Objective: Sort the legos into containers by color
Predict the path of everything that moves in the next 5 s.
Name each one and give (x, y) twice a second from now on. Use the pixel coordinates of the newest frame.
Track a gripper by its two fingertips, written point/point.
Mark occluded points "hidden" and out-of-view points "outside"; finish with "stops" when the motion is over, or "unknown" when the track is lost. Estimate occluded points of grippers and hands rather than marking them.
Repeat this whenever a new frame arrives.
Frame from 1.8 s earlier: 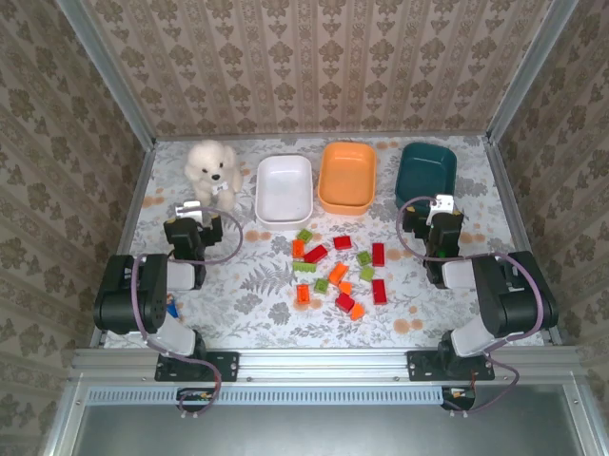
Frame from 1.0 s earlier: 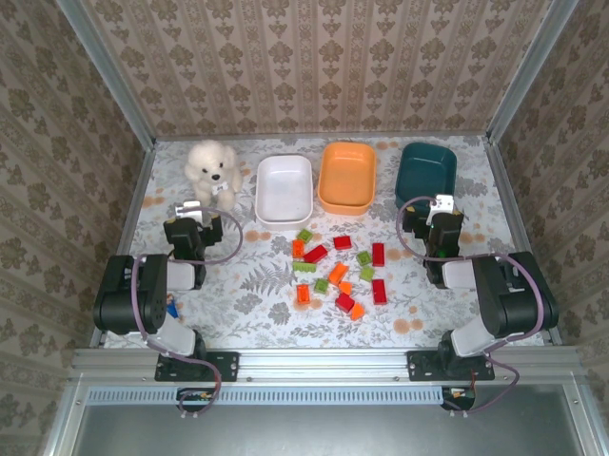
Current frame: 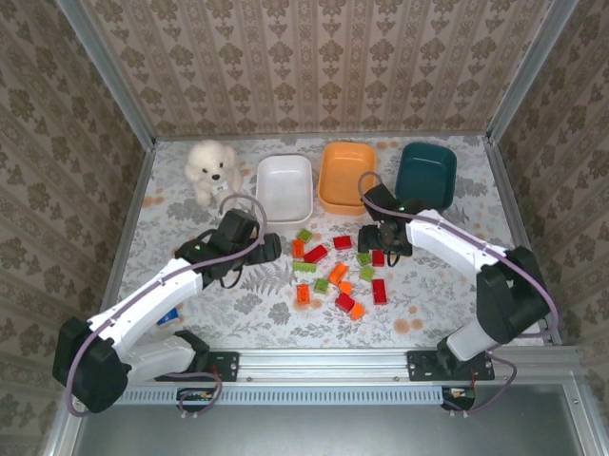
long red lego brick: (378, 254) (378, 254) (384, 245) (418, 177) (422, 183) stops
robot's left gripper: (239, 250)/(272, 244) (246, 257)/(279, 252) (248, 255)/(281, 250) (257, 251)/(290, 248) (275, 240)/(306, 239) (270, 255)/(302, 254) (273, 277)/(304, 277) (282, 296)/(313, 302) (285, 304)/(313, 308) (295, 301)/(316, 303) (298, 296)/(313, 297)
robot's right gripper: (368, 246)/(396, 248) (368, 248)/(388, 253) (381, 238)/(391, 240) (417, 171)/(425, 175) (414, 175)/(430, 183) (380, 172)/(401, 180) (348, 221)/(369, 224) (344, 232)/(364, 234) (336, 245)/(356, 246) stops

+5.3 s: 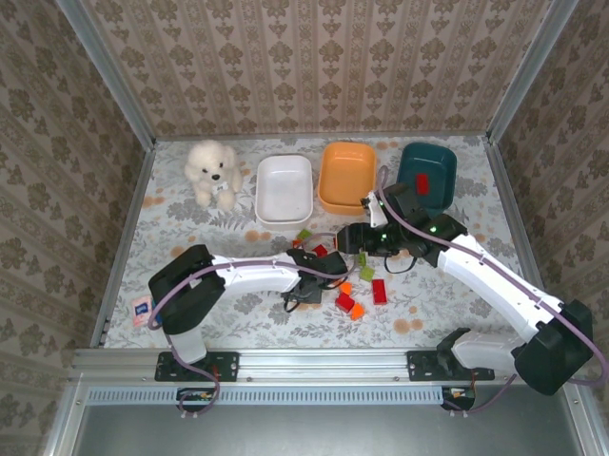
small green lego brick: (360, 258) (360, 258) (360, 258) (360, 258) (360, 258) (360, 258) (360, 258) (360, 258) hidden (345, 185) (345, 185)
robot's left gripper: (294, 291)/(302, 292) (254, 240)/(263, 239) (271, 190)/(279, 189) (277, 195)/(287, 193) (272, 187)/(290, 183) (261, 260)/(285, 256) (250, 266)/(274, 259) (256, 257)/(279, 249) (261, 237)/(282, 227) (258, 246)/(279, 237) (276, 249)/(297, 245)
robot's right gripper: (339, 243)/(359, 245) (321, 219)/(341, 219) (333, 207)/(354, 211) (350, 214)/(371, 219) (359, 234)/(382, 237) (354, 259)/(376, 259) (349, 261)/(365, 261) (349, 230)/(360, 230) (340, 174)/(349, 176) (336, 178)/(355, 183) (344, 195)/(363, 199)

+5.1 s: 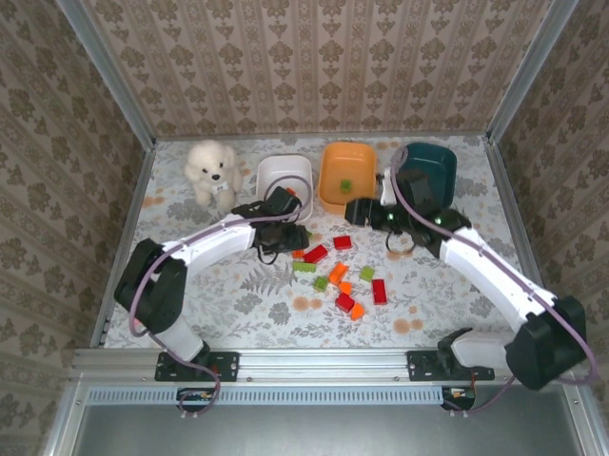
orange lego brick: (298, 249) (298, 249) (296, 244) (294, 221) (296, 197) (300, 210) stops
long red lego brick: (379, 292) (379, 292) (379, 292) (379, 292) (379, 292) (379, 292) (379, 292) (380, 292) (386, 271) (396, 233) (405, 194)
robot's left gripper: (280, 247)/(301, 243) (285, 250)/(305, 248) (292, 248)/(301, 248) (286, 210)/(296, 208) (294, 194)/(303, 193) (292, 208)/(307, 205) (279, 212)/(301, 207) (264, 267)/(288, 263) (268, 266)/(291, 263) (279, 256)/(303, 253) (283, 251)/(306, 248)
robot's right gripper: (347, 210)/(366, 214) (360, 236)/(378, 240) (359, 239)/(377, 244) (362, 243)/(381, 248) (365, 241)/(384, 246) (371, 246)/(392, 251) (371, 278)/(395, 280) (369, 296)/(391, 296) (376, 284)/(386, 284) (410, 191)/(419, 194) (400, 189)/(412, 193)

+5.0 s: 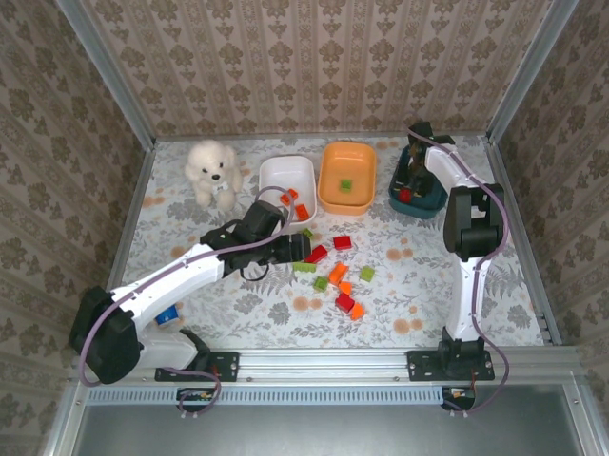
long green lego brick: (304, 267) (304, 267) (304, 267) (304, 267) (304, 267) (305, 266) (303, 230) (338, 191) (342, 205) stops
robot's left gripper: (282, 251)/(306, 249) (258, 251)/(282, 246) (253, 279)/(268, 264) (281, 280)/(288, 259) (293, 272)/(296, 259) (295, 268)/(296, 264) (292, 228)/(293, 225) (334, 182)/(337, 180) (335, 198)/(339, 196) (327, 185)/(346, 178) (263, 247)/(289, 241)
robot's right gripper: (399, 189)/(413, 193) (400, 171)/(419, 176) (349, 254)/(368, 252) (352, 264)/(371, 260) (359, 270)/(378, 266) (358, 271)/(377, 266) (366, 256)/(387, 254) (378, 236)/(399, 238) (391, 236)/(412, 241) (386, 248)/(407, 252) (344, 255)/(370, 254)

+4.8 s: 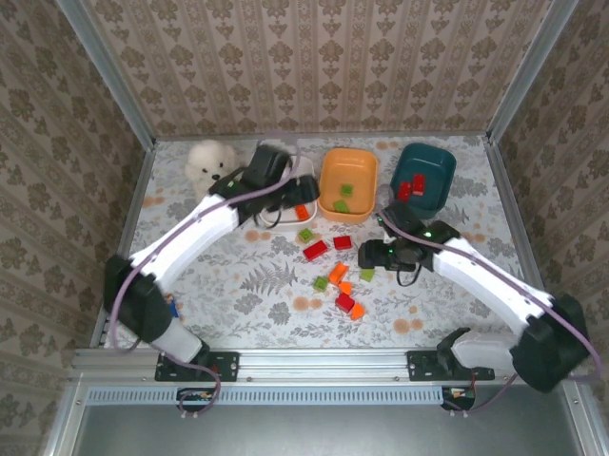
red lego brick: (342, 242) (342, 242) hidden hidden hidden hidden (425, 201) stops
orange lego brick: (338, 273) (338, 273) (338, 273) (338, 273) (338, 273) (338, 273) (338, 273) (338, 273) (338, 273) (335, 263) (302, 227)
robot's left gripper: (289, 199)/(314, 191) (246, 263)/(271, 256) (240, 265)/(266, 256) (242, 265)/(267, 257) (276, 238)/(300, 233) (295, 220)/(319, 217) (304, 247)/(329, 252) (331, 255)/(351, 266) (329, 266)/(346, 277) (332, 270)/(341, 275) (286, 206)/(296, 207)
robot's right gripper: (364, 260)/(389, 262) (332, 248)/(357, 245) (332, 243)/(354, 241) (336, 244)/(351, 242) (396, 198)/(411, 201) (414, 195)/(429, 200) (412, 185)/(433, 191) (410, 215)/(434, 224) (413, 250)/(433, 260) (410, 249)/(430, 259) (397, 249)/(416, 256)

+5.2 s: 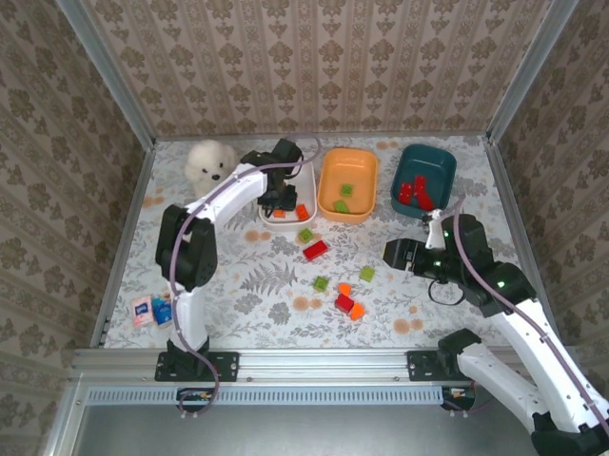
small green lego brick: (366, 274) (366, 274) (366, 274) (366, 274) (354, 232) (354, 202) stops
robot's left gripper: (276, 207)/(285, 207) (274, 212)/(288, 212) (270, 202)/(292, 201) (266, 237)/(288, 236) (263, 268)/(285, 267) (268, 265)/(290, 266) (282, 270)/(304, 274) (322, 279)/(343, 288) (333, 283)/(353, 293) (341, 286)/(350, 291) (320, 230)/(330, 232)
robot's right gripper: (384, 250)/(404, 255) (362, 252)/(385, 255) (360, 269)/(383, 277) (358, 271)/(373, 276) (349, 226)/(358, 228) (351, 197)/(360, 198) (346, 196)/(366, 200) (375, 195)/(398, 199) (397, 261)/(418, 266) (395, 261)/(416, 266) (394, 253)/(415, 258)

